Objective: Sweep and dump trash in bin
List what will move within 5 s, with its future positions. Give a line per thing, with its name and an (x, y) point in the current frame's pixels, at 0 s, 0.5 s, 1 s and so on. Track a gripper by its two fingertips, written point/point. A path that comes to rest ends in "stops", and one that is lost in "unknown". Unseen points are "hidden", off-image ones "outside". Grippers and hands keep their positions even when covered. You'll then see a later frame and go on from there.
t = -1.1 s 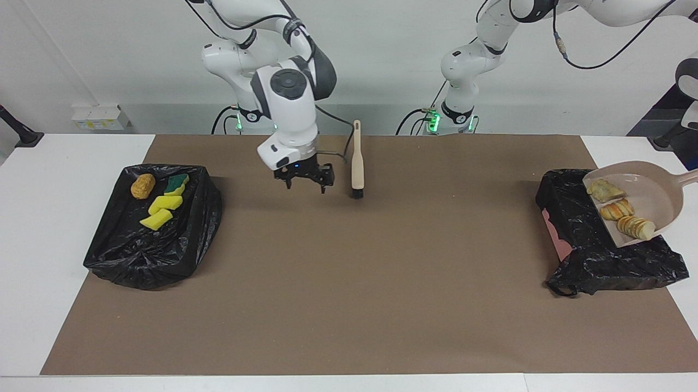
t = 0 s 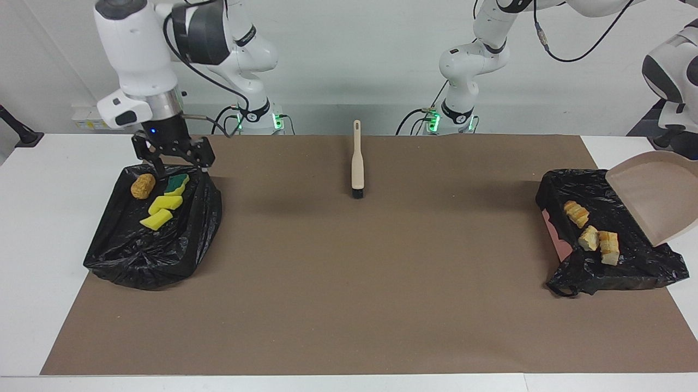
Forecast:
beige dustpan: (661, 195) (612, 195) (556, 216) (509, 229) (459, 240) (386, 260) (373, 262) (359, 257) stops
robot's left gripper: outside (664, 143)/(677, 151) (584, 160)/(598, 166) (504, 175)/(517, 177) (427, 191)/(439, 192) (378, 213)/(389, 213) (357, 214)/(367, 214) (354, 216)/(384, 217) (407, 233)/(439, 230) (470, 229)/(502, 228) (523, 206)/(557, 207)
robot's right gripper: (157, 162)/(197, 166) (147, 117)/(188, 121) stops

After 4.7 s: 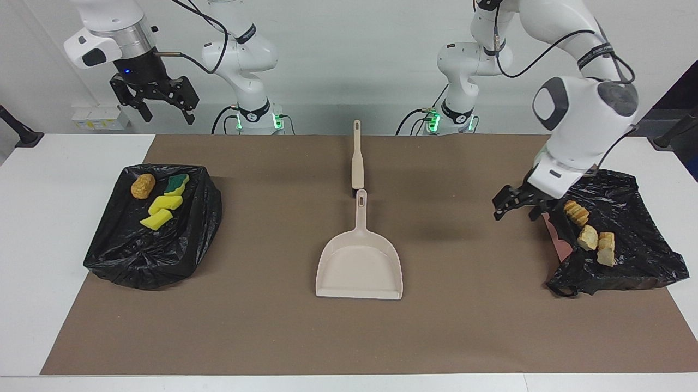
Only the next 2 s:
robot's left gripper: (503, 216)/(537, 216) (544, 194)/(578, 195) (545, 166)/(583, 166) (551, 155)/(589, 155) (540, 155)/(578, 156)

